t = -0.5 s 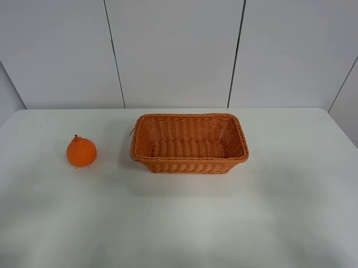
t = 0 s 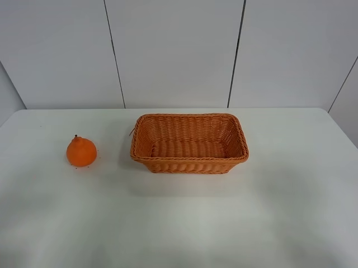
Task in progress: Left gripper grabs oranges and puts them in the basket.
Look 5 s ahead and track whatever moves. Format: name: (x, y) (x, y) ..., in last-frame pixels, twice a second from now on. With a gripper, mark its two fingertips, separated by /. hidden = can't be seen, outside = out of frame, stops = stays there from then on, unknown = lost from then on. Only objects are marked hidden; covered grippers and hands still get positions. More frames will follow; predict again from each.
orange fruit with stem: (82, 152) (82, 152) (82, 152) (82, 152) (82, 152) (80, 153) (76, 144) (78, 115) (120, 103) (163, 106) (188, 131)
black left gripper: outside outside outside (52, 122)/(81, 119) (61, 141)/(89, 138) (67, 152)/(91, 151) (70, 141)/(78, 143) (72, 112)/(80, 115) (114, 100)/(122, 103) (158, 102)/(166, 106) (181, 125)/(194, 129)

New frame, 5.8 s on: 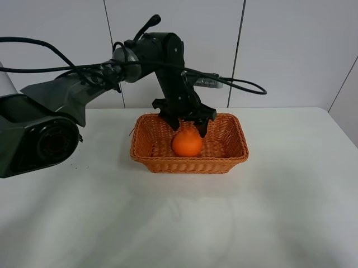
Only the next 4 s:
black left gripper: (176, 130)/(203, 137) (147, 96)/(174, 99) (105, 84)/(132, 82) (62, 81)/(89, 76) (54, 76)/(82, 71) outside outside outside outside

